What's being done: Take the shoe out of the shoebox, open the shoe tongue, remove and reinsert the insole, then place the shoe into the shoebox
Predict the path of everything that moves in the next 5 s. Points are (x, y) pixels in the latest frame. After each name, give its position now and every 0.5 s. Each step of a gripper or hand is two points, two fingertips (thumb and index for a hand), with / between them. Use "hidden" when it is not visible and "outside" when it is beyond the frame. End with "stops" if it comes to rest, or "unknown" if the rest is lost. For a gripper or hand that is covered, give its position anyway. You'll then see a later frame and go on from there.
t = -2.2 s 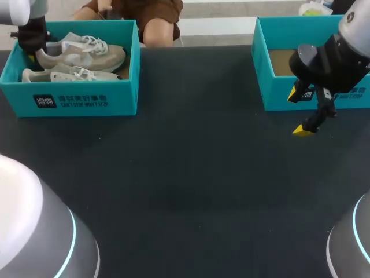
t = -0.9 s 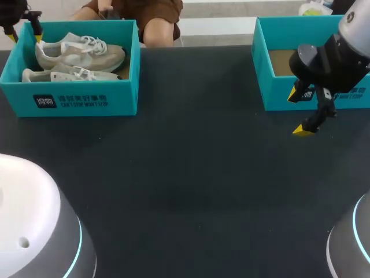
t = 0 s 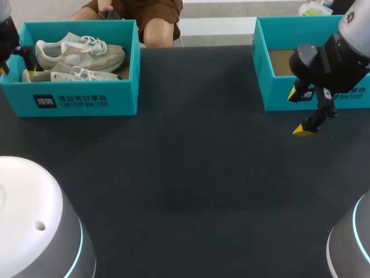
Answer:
white sneaker with black N logo: (72, 82) (72, 82) (72, 82) (72, 82) (61, 61) (49, 39) (41, 22) (46, 24) (63, 38) (88, 71) (111, 104)
hand on the left: (112, 9)/(105, 17) (112, 9)/(105, 17) outside outside outside outside outside outside outside (88, 19)/(75, 19) (88, 19)/(75, 19)
robot's left gripper: (31, 77)/(9, 76) (37, 82)/(14, 80) (39, 85)/(19, 83) (32, 86)/(23, 85) (20, 77)/(17, 77) outside outside outside (7, 38)/(4, 37) (29, 71)/(25, 70) (54, 104)/(51, 102)

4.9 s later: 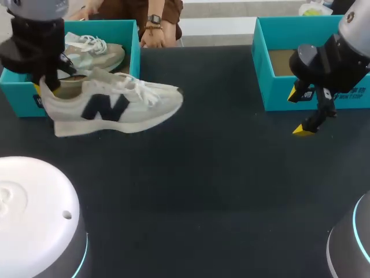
white sneaker with black N logo: (110, 103) (116, 110) (131, 116) (157, 129) (186, 147) (194, 162) (193, 172) (191, 175) stops
black insole with white logo: hidden hidden (142, 124) (159, 135) (187, 152) (195, 167) (194, 176) stops
robot's left gripper: (49, 99)/(46, 98) (59, 110)/(55, 108) (60, 111)/(57, 110) (105, 125)/(101, 124) (129, 140)/(125, 138) (140, 157)/(136, 155) (138, 169)/(135, 167) (141, 172)/(134, 169) (155, 174)/(127, 160) (151, 154)/(118, 149) (126, 142)/(91, 151)

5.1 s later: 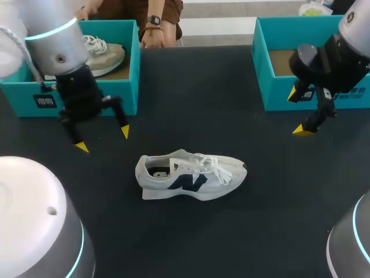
hand on the left: (88, 19)/(75, 19) (88, 19)/(75, 19) (89, 19)/(77, 19) (92, 17)/(84, 20) (101, 16)/(92, 21) (104, 19)/(95, 21) stops
hand on the right: (141, 46)/(149, 51) (141, 46)/(149, 51) (140, 45)/(151, 50) (127, 35)/(135, 40) (99, 10)/(94, 17) outside outside outside outside outside outside
robot's left gripper: (124, 139)/(91, 152) (110, 136)/(79, 156) (86, 136)/(65, 163) (75, 144)/(64, 171) (77, 161)/(70, 189) (85, 168)/(81, 195) (85, 168)/(81, 196) (87, 169)/(83, 197) (115, 166)/(112, 194) (132, 166)/(131, 193) (143, 166)/(144, 193)

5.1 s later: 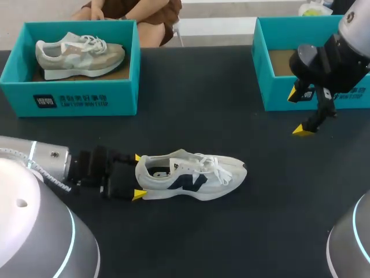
robot's left gripper: (145, 167)/(145, 193) (154, 170)/(154, 195) stops
robot's right gripper: (297, 136)/(292, 106) (297, 136)/(292, 106) (297, 136)/(292, 106) (281, 131)/(285, 104) (255, 123)/(277, 105) (235, 124)/(267, 115) (189, 134)/(223, 129) (154, 162)/(189, 158) (152, 162)/(185, 159) (163, 164)/(195, 159) (161, 171)/(192, 163)

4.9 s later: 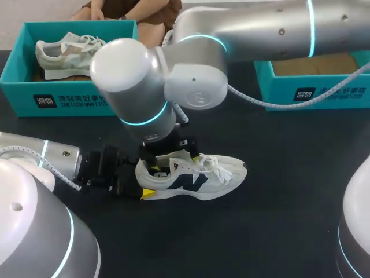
robot's right gripper: (161, 169)/(192, 162) (167, 173)/(196, 163) (179, 171)/(205, 160) (187, 161)/(193, 159) (209, 155)/(209, 155) (236, 155)/(237, 155) (235, 166)/(242, 166) (222, 145)/(253, 144) (186, 125)/(221, 120) (189, 132)/(198, 127) (181, 156)/(181, 156)

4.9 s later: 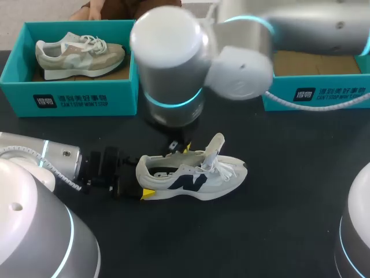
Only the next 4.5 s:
black insole with white logo: (193, 178) (193, 178) (193, 178) (193, 178) (193, 178) (193, 178) (193, 177) (194, 174) (180, 165) (171, 163)
hand on the left: (100, 22)/(92, 25) (98, 23)/(88, 25) outside outside outside (97, 21)/(84, 24) stops
robot's right gripper: (184, 152)/(184, 152) (178, 162)/(178, 162) (173, 164)/(173, 164) (176, 170)/(176, 168) (175, 175)/(176, 165) (173, 181)/(173, 175) (177, 177)/(177, 177) (185, 165)/(185, 165) (169, 150)/(169, 150) (160, 150)/(160, 145)

